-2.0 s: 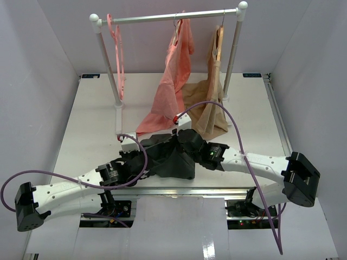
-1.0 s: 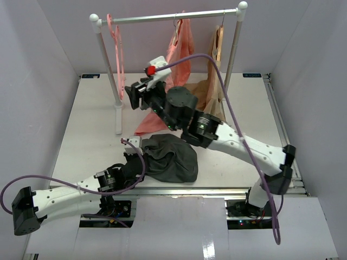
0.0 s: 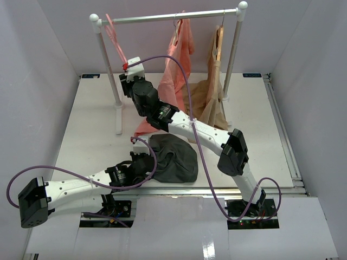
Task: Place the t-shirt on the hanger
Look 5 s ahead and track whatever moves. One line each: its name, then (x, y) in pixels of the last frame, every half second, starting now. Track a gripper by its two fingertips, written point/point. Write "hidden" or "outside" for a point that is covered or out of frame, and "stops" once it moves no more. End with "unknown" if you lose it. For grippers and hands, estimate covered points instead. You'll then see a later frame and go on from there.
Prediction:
dark grey t-shirt: (170, 159) (170, 159) (170, 159) (170, 159) (169, 159) (166, 157) (164, 156) stops
pink plastic hanger: (119, 51) (120, 50) (121, 51) (133, 59) (166, 80) (188, 115) (191, 132) (193, 141) (194, 144) (192, 145) (190, 142)
robot's left gripper: (148, 156)/(148, 156) (148, 156)/(148, 156) (148, 156)/(148, 156) (148, 155)/(148, 155) (151, 149)/(151, 149) (148, 133)/(148, 133) (143, 125)/(143, 125) stops
robot's right gripper: (125, 77)/(134, 75) (128, 78)/(132, 76) (133, 72)/(134, 71) (146, 70)/(147, 70) (174, 93)/(175, 93) (217, 136)/(217, 136) (222, 153)/(222, 152) (224, 162)/(224, 162) (226, 162)/(226, 161) (223, 162)/(223, 161) (221, 158)/(222, 157)

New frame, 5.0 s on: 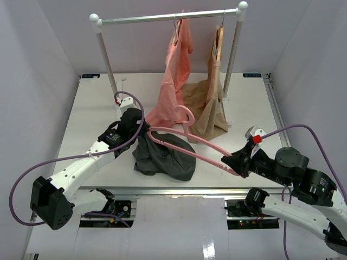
dark grey t-shirt: (163, 155) (163, 154) (155, 147) (152, 146) (151, 144) (149, 140) (146, 127) (147, 131) (146, 134) (140, 137) (141, 141)
pink plastic hanger: (190, 142) (188, 140) (175, 139) (179, 140) (167, 137) (167, 132) (174, 127) (172, 129) (171, 131) (174, 136) (171, 136)
robot's left gripper: (143, 123)/(143, 123) (146, 125)/(146, 125) (150, 113)/(150, 113) (148, 117)/(148, 117) (164, 121)/(164, 121) (159, 125)/(166, 131) (135, 122)/(147, 127) (146, 131)/(157, 137) (146, 124)/(146, 124) (141, 101)/(141, 101) (157, 113)/(157, 113)
robot's right gripper: (221, 158)/(222, 157) (216, 155)/(217, 155) (201, 154)/(202, 153) (209, 160)/(210, 159) (194, 156)/(194, 156) (194, 153)/(195, 152) (206, 154)/(207, 153) (203, 155)/(203, 154) (204, 157)/(204, 156) (205, 162)/(205, 161) (198, 160)/(199, 159)

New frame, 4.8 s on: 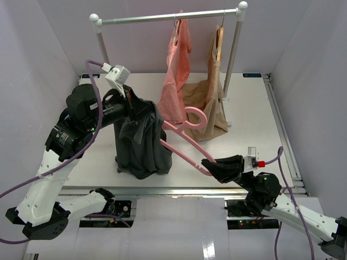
dark grey t-shirt: (142, 140) (141, 141) (140, 142) (142, 139) (142, 143) (148, 136) (155, 124) (153, 129) (148, 138) (145, 145) (142, 153)
pink plastic hanger: (172, 136) (170, 137) (167, 138) (173, 137) (174, 137) (180, 129) (185, 121) (179, 128) (173, 137) (169, 145) (164, 150)
robot's left gripper: (155, 107)/(155, 107) (158, 120)/(158, 120) (149, 113)/(157, 122) (151, 103)/(161, 118) (145, 112)/(156, 131) (149, 114)/(157, 133) (144, 119)/(154, 139) (128, 99)/(142, 122) (148, 103)/(154, 121) (151, 122)/(153, 137) (158, 150)/(158, 151)
robot's right gripper: (202, 161)/(202, 160) (195, 159)/(195, 158) (200, 162)/(200, 161) (204, 162)/(205, 161) (206, 161)/(206, 161) (206, 160)/(206, 159) (213, 153)/(213, 152) (209, 156)/(209, 155) (205, 163)/(205, 162) (203, 166)/(203, 165) (198, 163)/(199, 162)

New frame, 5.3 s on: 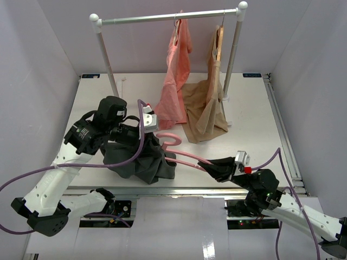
dark grey t-shirt: (140, 159) (137, 167) (139, 164) (134, 168) (138, 168) (138, 167) (139, 166) (139, 166) (140, 165) (142, 168) (147, 166)
pink plastic hanger: (162, 153) (159, 156) (164, 152) (151, 149) (152, 147) (149, 143) (151, 141) (151, 141) (152, 141) (154, 149) (154, 151)
robot's left gripper: (161, 150)/(161, 156) (159, 158)/(159, 158) (160, 153)/(160, 153) (147, 150)/(147, 151) (147, 147)/(147, 147) (145, 143)/(145, 144) (148, 142)/(148, 143) (148, 141)/(148, 142) (148, 142)/(148, 142) (149, 153)/(149, 153) (149, 155)/(150, 155)
robot's right gripper: (198, 160)/(199, 159) (198, 159)/(199, 157) (202, 154)/(207, 146) (207, 148)/(216, 139) (190, 149)/(197, 145) (179, 151)/(185, 147) (170, 157)/(175, 152) (162, 162)/(167, 157) (176, 152)/(176, 152) (197, 140)/(197, 140) (206, 136)/(206, 136)

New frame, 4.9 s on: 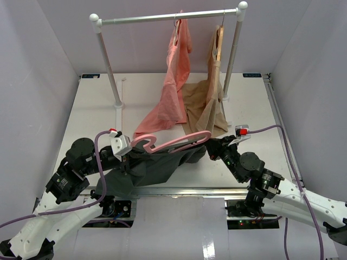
dark grey t-shirt: (146, 166) (151, 164) (154, 159) (154, 156) (155, 159) (163, 166) (169, 171) (174, 172) (185, 173) (196, 169) (202, 166)
pink plastic hanger: (153, 151) (154, 151) (154, 146) (155, 146) (159, 146) (163, 155) (167, 160) (170, 161) (185, 159) (200, 152) (206, 146)
robot's left gripper: (150, 155)/(150, 155) (149, 154)/(150, 154) (149, 149)/(149, 150) (151, 147)/(151, 147) (156, 151)/(156, 151) (159, 160)/(159, 160) (162, 164)/(162, 164) (164, 164)/(164, 164) (148, 141)/(151, 152) (142, 143)/(147, 152) (143, 136)/(147, 141)
robot's right gripper: (205, 137)/(205, 137) (209, 132)/(209, 132) (211, 124)/(212, 124) (206, 117)/(207, 117) (191, 130)/(191, 129) (178, 152)/(181, 145) (164, 156)/(165, 141) (155, 149)/(155, 148) (178, 146)/(178, 145) (199, 136)/(199, 135) (203, 129)/(203, 128)

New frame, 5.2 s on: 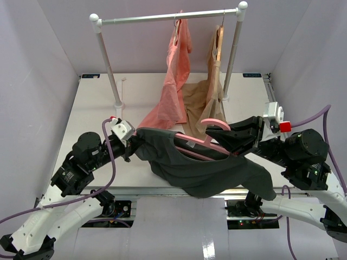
dark grey t-shirt: (203, 165) (201, 165) (204, 169) (206, 172) (195, 173) (188, 173) (181, 169) (171, 162) (163, 160) (159, 162) (158, 163)
pink plastic hanger: (207, 145) (208, 147) (209, 152) (207, 153) (192, 152) (183, 152) (176, 147) (169, 135) (159, 134) (156, 137) (156, 139)
robot's left gripper: (145, 140)/(145, 140) (137, 138)/(137, 138) (133, 131)/(135, 132) (125, 125)/(132, 130) (156, 131)/(159, 142) (166, 144)/(166, 154) (167, 150)/(167, 150) (158, 139)/(158, 139) (147, 140)/(147, 140) (146, 144)/(146, 144) (143, 143)/(143, 143)
robot's right gripper: (206, 129)/(206, 128) (207, 134)/(208, 133) (202, 138)/(202, 137) (209, 138)/(209, 137) (187, 139)/(187, 138) (174, 138)/(174, 137) (172, 135)/(173, 134) (194, 132)/(201, 124) (205, 129)/(214, 124) (213, 131)/(224, 122) (216, 129)/(216, 129)

